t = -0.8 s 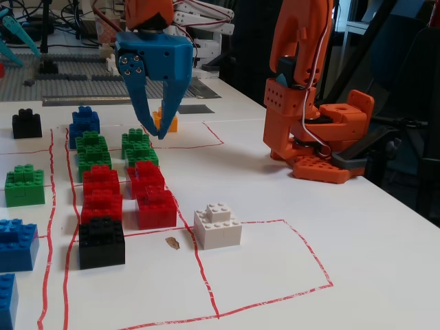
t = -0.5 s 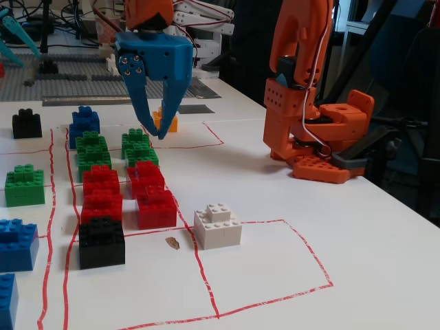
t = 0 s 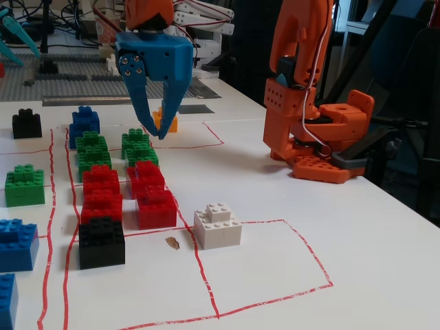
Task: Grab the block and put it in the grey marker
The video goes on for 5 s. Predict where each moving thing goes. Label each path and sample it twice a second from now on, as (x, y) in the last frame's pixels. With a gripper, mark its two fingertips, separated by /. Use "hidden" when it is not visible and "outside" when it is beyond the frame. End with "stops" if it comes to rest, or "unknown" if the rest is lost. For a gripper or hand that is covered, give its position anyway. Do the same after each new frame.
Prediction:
blue block: (83, 134) (83, 134) (83, 134) (83, 134) (83, 134) (83, 134) (83, 134) (84, 134) (84, 134) (91, 123) (108, 98)
gripper: (156, 140)/(156, 140) (156, 140)/(156, 140) (156, 127)/(156, 127) (152, 98)/(152, 98) (128, 106)/(148, 108) (108, 109)/(141, 113) (107, 128)/(143, 129) (105, 135)/(136, 136) (95, 142)/(122, 142) (96, 148)/(116, 148) (112, 129)/(131, 128)

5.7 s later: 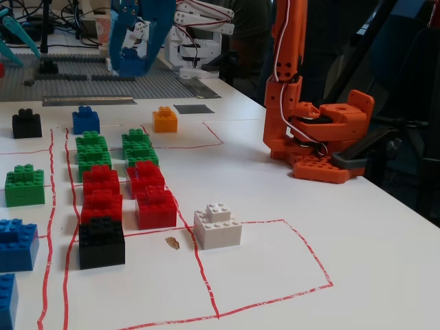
blue block: (131, 63) (169, 69) (185, 85) (188, 91) (192, 96) (195, 101) stops
gripper: (138, 77)/(156, 78) (173, 78)/(188, 79) (190, 94)/(204, 94) (195, 103)/(209, 102) (202, 101)/(226, 101) (204, 89)/(233, 87) (183, 76)/(190, 75) (174, 101)/(174, 101) (170, 121)/(170, 121) (171, 127)/(171, 127) (171, 127)/(171, 127)

